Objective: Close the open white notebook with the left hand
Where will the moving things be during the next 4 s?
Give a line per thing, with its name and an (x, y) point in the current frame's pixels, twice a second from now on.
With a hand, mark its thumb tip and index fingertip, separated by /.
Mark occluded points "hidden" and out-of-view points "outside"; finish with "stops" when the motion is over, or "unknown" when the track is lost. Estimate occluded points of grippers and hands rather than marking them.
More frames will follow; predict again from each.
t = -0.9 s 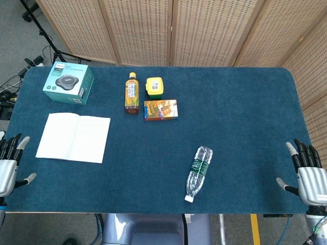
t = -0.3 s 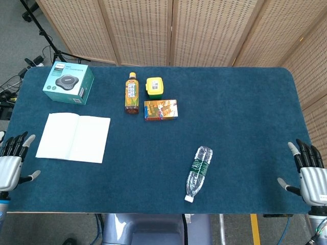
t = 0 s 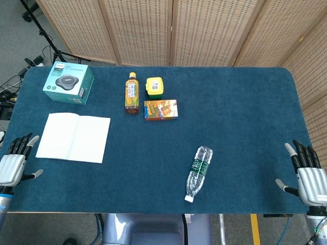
white notebook: (74, 138) (74, 138) (74, 138) (74, 138) (75, 137) (74, 134) (76, 131) (88, 132) (96, 135)
left robot hand: (42, 170)/(38, 136) (53, 169)/(51, 138) (53, 164)/(51, 135) (53, 161)/(52, 133) (52, 158)/(52, 132) (51, 154)/(53, 130) (54, 150)/(61, 129) (69, 149)/(82, 134) (82, 149)/(95, 139)

